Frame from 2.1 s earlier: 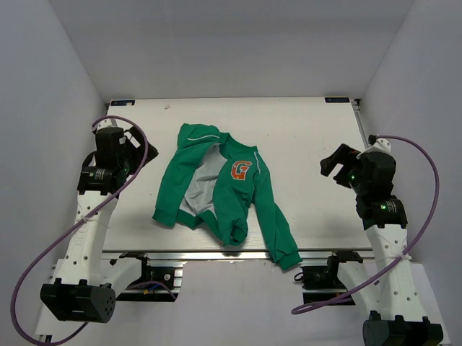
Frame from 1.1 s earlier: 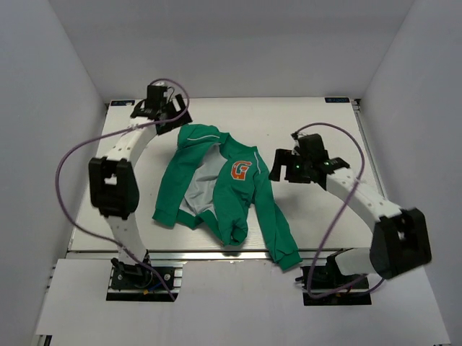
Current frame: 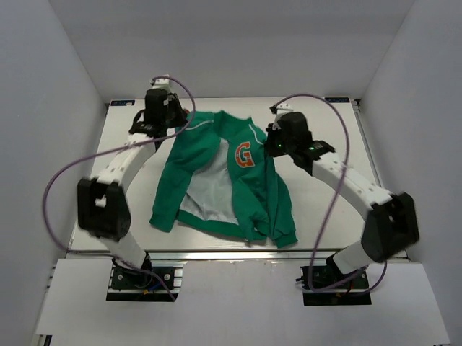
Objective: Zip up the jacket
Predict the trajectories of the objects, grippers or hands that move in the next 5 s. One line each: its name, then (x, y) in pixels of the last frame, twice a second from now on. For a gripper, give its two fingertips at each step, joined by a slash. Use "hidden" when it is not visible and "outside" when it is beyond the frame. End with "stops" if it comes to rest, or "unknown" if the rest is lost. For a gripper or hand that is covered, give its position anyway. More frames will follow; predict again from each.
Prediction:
green jacket with orange G: (224, 179) (217, 124) (231, 154) (241, 173) (241, 171) (240, 167) (242, 147) (242, 146) (242, 148) (243, 152) (245, 155)
robot's left gripper: (186, 114)/(186, 114) (133, 90)/(133, 90) (157, 79)/(157, 79) (187, 136)/(204, 124) (181, 169)/(201, 160) (190, 207)/(209, 199) (202, 181)/(221, 176) (180, 191)/(202, 187) (181, 192)/(202, 189) (185, 195)/(204, 191) (175, 201)/(197, 197)
robot's right gripper: (266, 146)/(266, 146) (289, 126)/(289, 126) (283, 101)/(283, 101) (266, 132)/(285, 132) (259, 187)/(279, 183) (264, 209)/(283, 206) (266, 178)/(283, 178) (272, 183)/(287, 182) (279, 183)/(279, 183) (258, 194)/(258, 194) (255, 217)/(262, 215)

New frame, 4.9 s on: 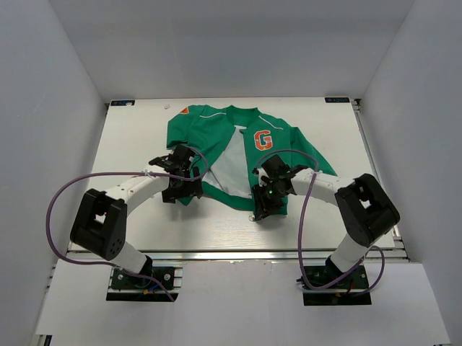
green jacket with orange G: (245, 155) (245, 155) (245, 155) (247, 155) (248, 161) (248, 164) stops
robot's left gripper: (176, 201)/(198, 197) (177, 202)/(191, 200) (187, 200)/(187, 200) (205, 169)/(205, 169) (232, 215)/(232, 215) (218, 223)/(241, 227) (219, 207)/(242, 211) (216, 218)/(237, 220) stops
robot's right gripper: (256, 217)/(262, 216) (249, 204)/(266, 198) (254, 203)/(272, 198) (262, 190)/(283, 188) (266, 201)/(287, 201) (266, 205)/(287, 202) (266, 214)/(286, 209) (270, 217)/(283, 215) (264, 217)/(279, 215) (264, 213)/(271, 212) (258, 216)/(271, 215)

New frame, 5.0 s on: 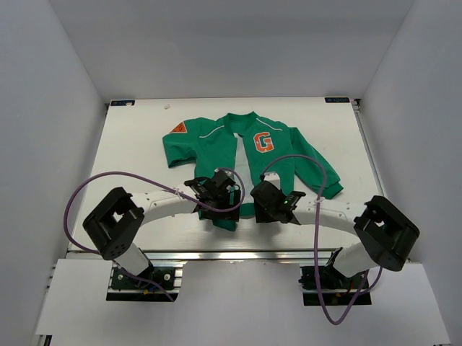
robot's left gripper: (216, 217)/(237, 219) (216, 217)/(237, 219) (216, 218)/(237, 219) (216, 218)/(237, 219) (216, 218)/(237, 219) (216, 218)/(237, 219) (216, 218)/(237, 219) (217, 213)/(238, 215) (235, 185)/(253, 184) (256, 185)/(257, 185) (258, 187)/(258, 187)
robot's right gripper: (258, 217)/(271, 215) (260, 217)/(271, 217) (260, 217)/(272, 217) (263, 220)/(275, 220) (262, 220)/(275, 221) (262, 216)/(275, 217) (268, 216)/(272, 216) (263, 206)/(263, 206) (260, 195)/(260, 195) stops

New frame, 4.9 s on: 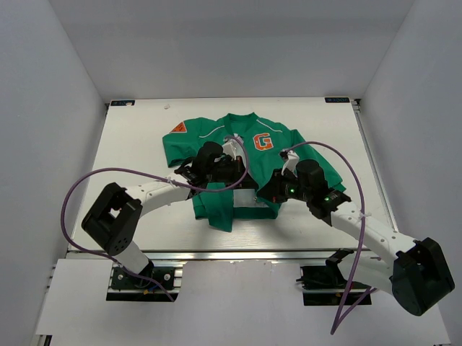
robot's left gripper: (258, 186)/(258, 186) (260, 185)/(260, 185) (260, 185)/(260, 185) (260, 186)/(260, 186) (259, 186)/(259, 186) (218, 202)/(238, 199) (209, 222)/(228, 222) (212, 222)/(231, 223) (218, 221)/(227, 222) (221, 219)/(223, 219) (228, 194)/(230, 194)
robot's right gripper: (257, 193)/(257, 193) (257, 197)/(260, 197) (258, 193)/(261, 193) (258, 195)/(261, 195) (259, 195)/(259, 195) (265, 197)/(265, 197) (268, 200)/(268, 200) (270, 202)/(270, 202) (272, 204)/(272, 204) (270, 203)/(270, 203) (262, 196)/(262, 196)

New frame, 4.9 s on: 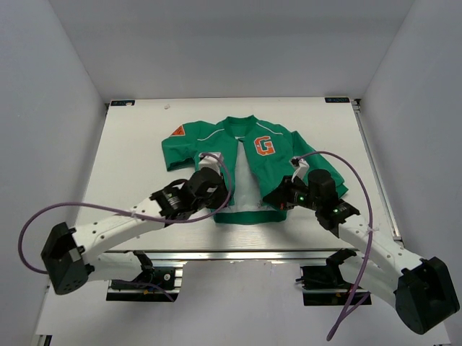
green jacket with orange G: (250, 167) (252, 171) (253, 173) stops
robot's left gripper: (228, 196)/(230, 196) (238, 180)/(240, 181) (242, 183)/(243, 183) stops
robot's right gripper: (263, 198)/(263, 198) (256, 193)/(256, 193) (255, 193)/(255, 193) (253, 187)/(253, 187) stops

